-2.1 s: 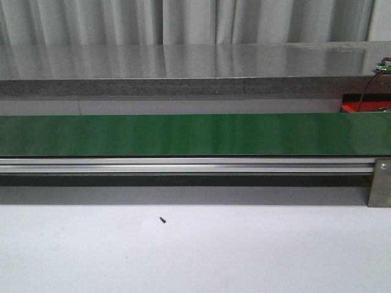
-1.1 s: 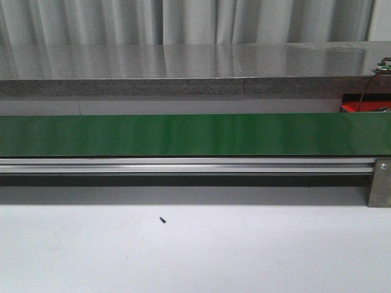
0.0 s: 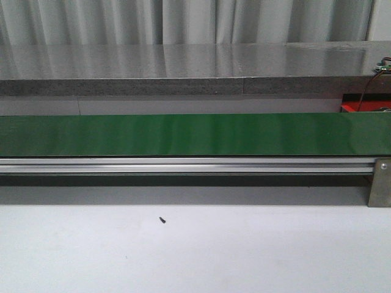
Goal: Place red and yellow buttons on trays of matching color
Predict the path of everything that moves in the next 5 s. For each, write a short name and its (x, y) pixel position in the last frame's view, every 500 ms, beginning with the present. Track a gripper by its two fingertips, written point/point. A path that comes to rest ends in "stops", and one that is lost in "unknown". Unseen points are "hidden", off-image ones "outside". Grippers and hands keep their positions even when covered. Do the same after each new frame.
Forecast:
red mushroom button with yellow tab: hidden hidden hidden hidden (3, 120) (16, 118) (29, 115) (46, 114) (65, 114) (84, 114) (104, 114)

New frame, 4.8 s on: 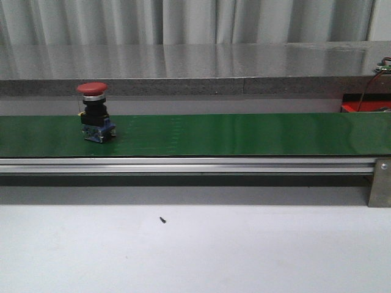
red mushroom button with yellow tab: (96, 114) (115, 114) (133, 113) (153, 113) (172, 113) (191, 112) (212, 112) (232, 112) (248, 112) (351, 50) hidden
red mushroom button: hidden hidden hidden hidden (6, 117) (22, 116) (41, 116) (60, 115) (80, 115) (100, 115) (121, 115)
robot's right gripper: outside outside outside outside outside outside (283, 58)/(326, 63) (226, 83)/(263, 83) (239, 111)/(258, 111) (325, 38)/(346, 41) outside

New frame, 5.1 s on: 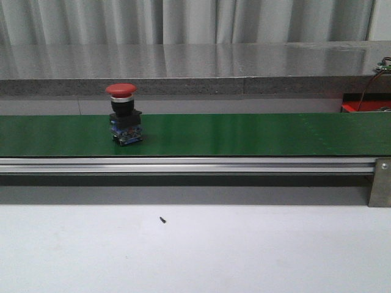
red mushroom button: (125, 115) (148, 115) (169, 115) (187, 115) (206, 115) (227, 115) (248, 115) (285, 85) hidden hidden hidden
robot's right gripper: outside outside outside outside outside/(364, 3) (234, 47)/(265, 51) (232, 95)/(262, 93) (255, 110)/(275, 107) (383, 31)/outside outside (388, 111)/outside

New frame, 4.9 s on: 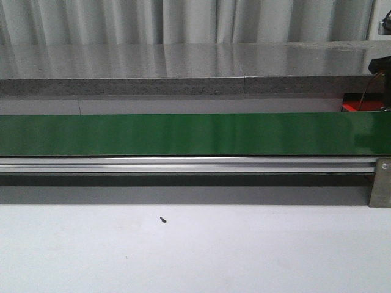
robot's right gripper: (389, 105)/outside (385, 112)/outside (390, 67)/outside outside outside outside outside outside stops

